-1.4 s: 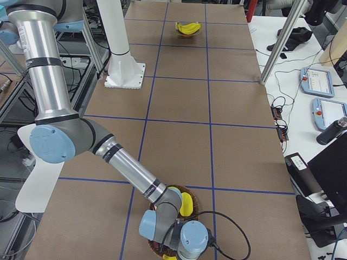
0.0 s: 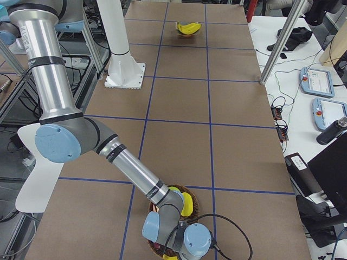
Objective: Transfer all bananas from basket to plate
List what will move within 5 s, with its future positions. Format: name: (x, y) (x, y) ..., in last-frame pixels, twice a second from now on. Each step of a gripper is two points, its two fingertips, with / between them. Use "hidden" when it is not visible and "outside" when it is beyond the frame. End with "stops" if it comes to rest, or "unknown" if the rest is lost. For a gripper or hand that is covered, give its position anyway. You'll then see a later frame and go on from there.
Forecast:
yellow banana: (173, 258) (178, 256) (183, 254) (192, 236) (204, 203) (217, 169) (210, 129) (208, 103) (210, 85) (210, 69) (203, 61)
robot's left gripper: (210, 0)/(209, 2) (209, 0)/(209, 2) outside/(209, 1) outside/(207, 1) (207, 0)/(208, 1) (211, 8)/(213, 7) (214, 14)/(218, 13) (215, 24)/(218, 22) (213, 32)/(216, 29) (211, 38)/(213, 35) (211, 40)/(212, 37)
robot's right gripper: (177, 253)/outside (177, 253)/outside (182, 252)/outside (198, 236)/(205, 246) (214, 205)/(220, 214) (219, 163)/(223, 171) (211, 122)/(213, 129) (204, 91)/(204, 97) (201, 77)/(201, 84) (198, 70)/(198, 76) (196, 59)/(194, 65)

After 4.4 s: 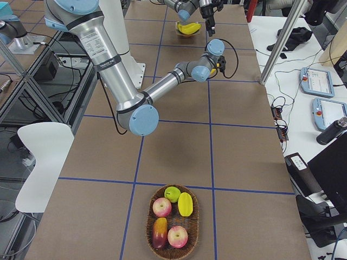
yellow banana: (211, 70) (204, 62) (197, 54) (191, 46) (189, 43) (188, 41) stops
robot's left gripper: (211, 37)/(213, 35) (211, 40)/(212, 37) (210, 43)/(211, 39) (207, 45)/(208, 40) (204, 46)/(207, 41) (203, 47)/(206, 42) (203, 48)/(205, 42) (202, 47)/(204, 42) (203, 48)/(205, 43) (202, 49)/(203, 46) (202, 50)/(203, 47)
robot's right gripper: (198, 71)/(199, 77) (196, 60)/(195, 66) (191, 51)/(190, 58) (189, 47)/(188, 53) (190, 44)/(188, 50) (191, 42)/(189, 48) (192, 41)/(190, 47) (192, 41)/(189, 47) (191, 41)/(189, 47) (191, 41)/(189, 47) (192, 38)/(188, 49)

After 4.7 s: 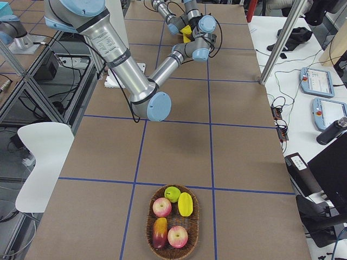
yellow banana: (188, 39) (187, 38) (189, 34) (194, 29) (199, 23) (197, 23) (195, 24) (193, 25) (192, 27) stops
robot's left gripper: (202, 50)/(203, 47) (202, 49)/(203, 47) (204, 44)/(205, 43) (208, 29)/(209, 28) (202, 26)/(203, 26) (197, 26)/(199, 27) (195, 28)/(197, 29) (193, 30)/(195, 31) stops
robot's right gripper: (191, 40)/(189, 47) (192, 39)/(188, 50) (194, 47)/(189, 60) (198, 53)/(193, 67) (204, 56)/(199, 69) (205, 57)/(200, 71) (205, 59)/(200, 72) (205, 59)/(200, 73) (205, 59)/(200, 73) (205, 57)/(200, 71) (206, 55)/(200, 69)

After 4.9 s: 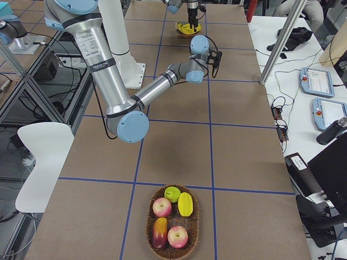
robot's left gripper: (191, 29)/(195, 32) (194, 21)/(197, 24) (197, 8)/(197, 11) (198, 3)/(195, 8) (198, 1)/(196, 6) (199, 2)/(197, 6) outside/(198, 3) outside/(198, 1) stops
robot's right gripper: (205, 55)/(200, 70) (211, 59)/(205, 74) (213, 90)/(210, 106) (199, 133)/(197, 150) (190, 152)/(190, 170) (190, 154)/(191, 173) (192, 153)/(193, 172) (191, 153)/(192, 172) (192, 152)/(193, 170) (191, 151)/(193, 170) (191, 149)/(193, 167)

